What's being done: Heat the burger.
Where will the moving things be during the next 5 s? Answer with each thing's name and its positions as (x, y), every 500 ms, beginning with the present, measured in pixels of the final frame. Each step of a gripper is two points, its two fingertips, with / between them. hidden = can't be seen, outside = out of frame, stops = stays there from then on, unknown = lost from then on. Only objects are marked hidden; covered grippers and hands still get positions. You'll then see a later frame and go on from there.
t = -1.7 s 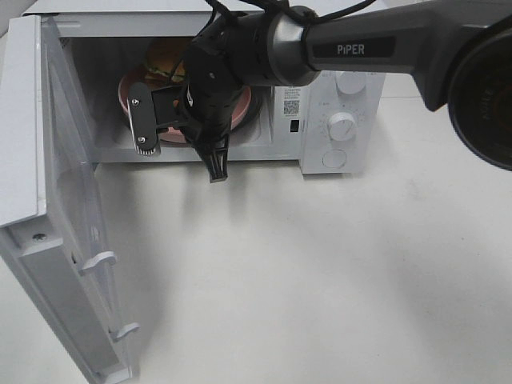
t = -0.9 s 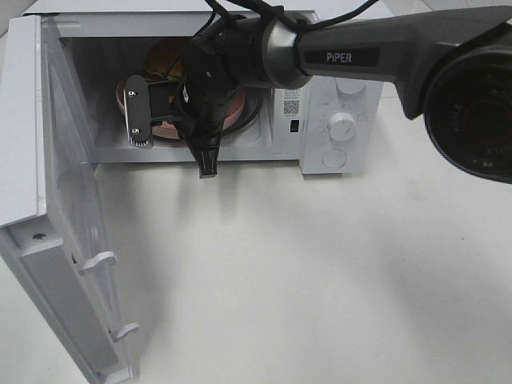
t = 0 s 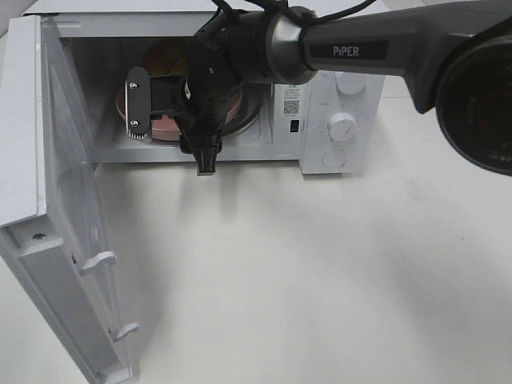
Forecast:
right gripper: (186, 146)/(183, 94) (200, 160)/(195, 104) (229, 178)/(234, 124) (267, 198)/(290, 150) (298, 214)/(334, 171) outside outside outside outside outside outside

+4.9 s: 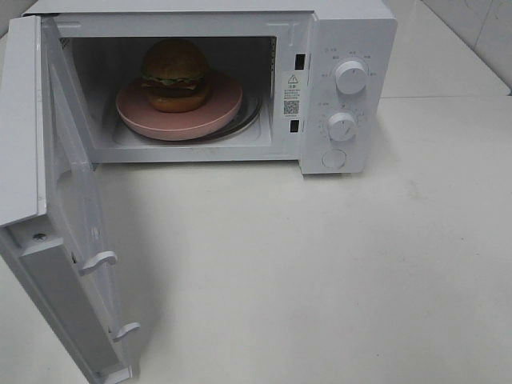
white microwave door: (58, 196) (58, 196) (58, 196) (58, 196) (58, 196) (58, 196) (58, 196) (58, 196) (58, 196) (62, 195) (68, 194)

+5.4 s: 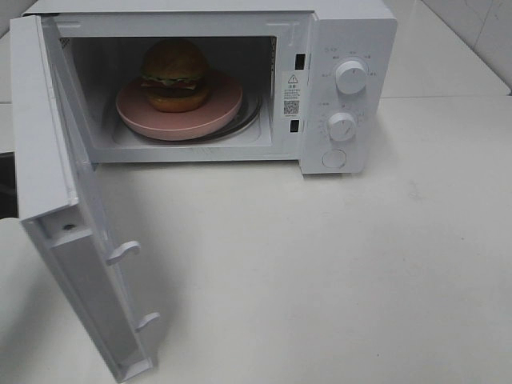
white microwave door: (74, 193) (126, 153) (168, 117) (170, 100) stops
left gripper: (28, 160)/(34, 166) (110, 134)/(115, 141) (185, 106)/(190, 112) (229, 76)/(235, 80) (263, 73)/(270, 77) (272, 85)/(280, 89) (277, 116)/(287, 121) (251, 136)/(263, 142) outside outside outside

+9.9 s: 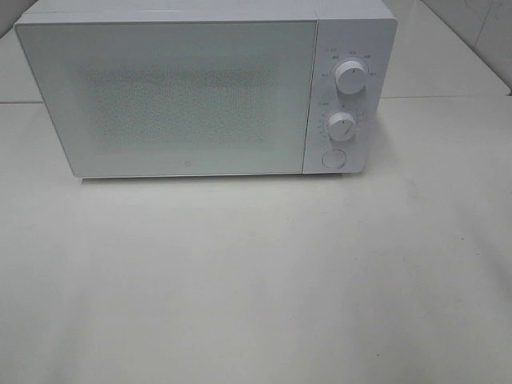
right gripper: outside outside (459, 107)/(509, 106) (414, 125)/(475, 122) (370, 140)/(440, 137) (337, 141)/(405, 140) (319, 133)/(382, 133) (316, 128)/(377, 128) (314, 123)/(372, 124) (313, 120)/(369, 121) (322, 121)/(361, 123)

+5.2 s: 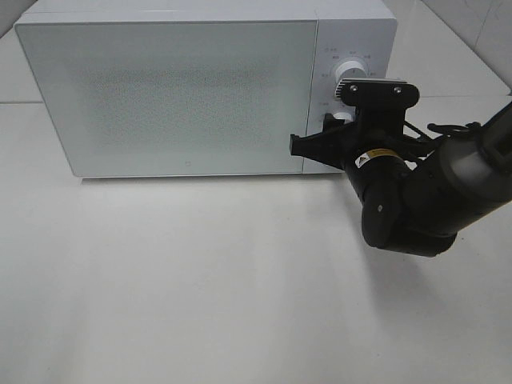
right gripper: (328, 122)/(356, 123) (330, 117)/(354, 130) (336, 114)/(347, 136) (341, 113)/(342, 139) (344, 113)/(338, 138) (345, 113)/(338, 138) (342, 110)/(330, 138) (338, 106)/(318, 138) (334, 102)/(306, 138) (328, 158)/(371, 162) (365, 172)/(426, 170)

